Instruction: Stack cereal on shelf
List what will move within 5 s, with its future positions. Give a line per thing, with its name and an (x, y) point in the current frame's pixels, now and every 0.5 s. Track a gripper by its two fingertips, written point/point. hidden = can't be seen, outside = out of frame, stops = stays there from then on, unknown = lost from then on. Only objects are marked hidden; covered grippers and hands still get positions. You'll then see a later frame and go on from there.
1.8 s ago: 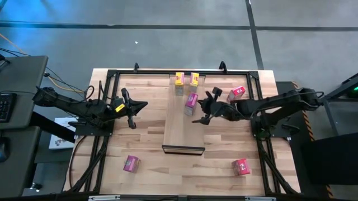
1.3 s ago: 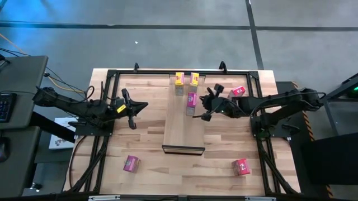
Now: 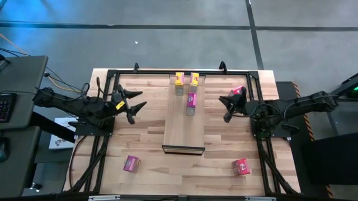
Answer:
purple cereal box: (131, 164) (131, 164) (131, 164) (131, 164) (131, 164) (131, 164) (132, 164) (133, 164) (137, 148) (145, 124) (164, 110)
robot's left gripper: (143, 93)/(147, 102) (145, 119)/(147, 129) (128, 138)/(135, 144) (125, 154)/(133, 159) (125, 156)/(133, 161) (126, 156)/(134, 161) (128, 160)/(136, 165) (128, 161)/(136, 165) (133, 158)/(137, 161) (136, 114)/(140, 117) (159, 106)/(163, 109)

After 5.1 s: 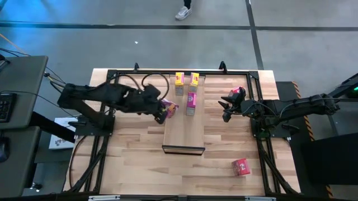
purple cereal box: (168, 108) (171, 106) (174, 105) (175, 105) (176, 105) (176, 105) (176, 105) (176, 105) (177, 106) stops
robot's left gripper: (161, 104)/(165, 107) (168, 103)/(171, 106) (170, 101)/(173, 105) (172, 100)/(176, 106) (170, 98)/(175, 105) (157, 87)/(161, 93) (161, 97)/(161, 97) (169, 100)/(169, 100) (171, 107)/(171, 107) (173, 114)/(173, 114) (156, 100)/(156, 100)

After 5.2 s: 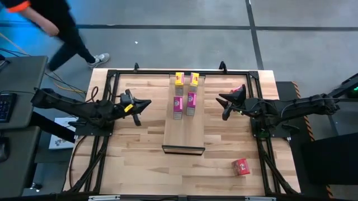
robot's right gripper: (216, 98)/(218, 95) (221, 86)/(228, 82) (236, 80)/(247, 81) (233, 83)/(244, 87) (234, 86)/(244, 91) (237, 85)/(248, 90) (232, 85)/(243, 88) (233, 93)/(238, 83) (239, 96)/(239, 85) (238, 97)/(237, 87) (237, 96)/(237, 91)

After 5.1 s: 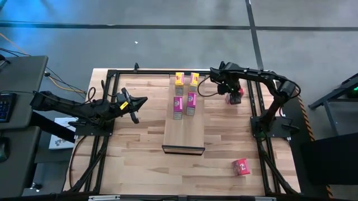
pink cereal box: (234, 95) (236, 97) (232, 102) (220, 112) (201, 121) (191, 131) (194, 129) stops
robot's right gripper: (238, 97)/(237, 92) (240, 99)/(240, 95) (238, 104)/(238, 99) (230, 113)/(230, 108) (211, 125)/(210, 119) (202, 132)/(201, 127) (203, 131)/(203, 125) (207, 129)/(207, 124) (210, 130)/(210, 125) (209, 128)/(209, 123) (207, 130)/(208, 125)

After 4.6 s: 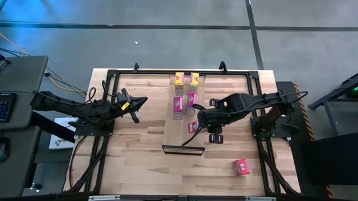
robot's right gripper: (209, 128)/(209, 123) (207, 130)/(208, 125) (207, 130)/(208, 125) (207, 130)/(208, 125) (205, 132)/(206, 124) (209, 134)/(209, 125) (211, 130)/(211, 123) (209, 136)/(209, 136) (199, 136)/(199, 136) (198, 132)/(198, 132) (200, 124)/(200, 124)

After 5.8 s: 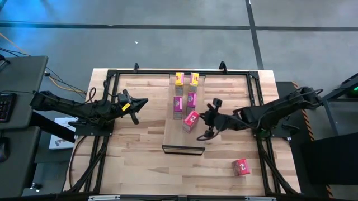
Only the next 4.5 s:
robot's right gripper: (198, 115)/(198, 115) (201, 121)/(201, 121) (197, 116)/(197, 116) (199, 112)/(199, 112) (224, 131)/(224, 131) (231, 143)/(231, 143) (232, 138)/(235, 135) (235, 157)/(246, 152) (236, 162)/(248, 159) (235, 170)/(247, 165)

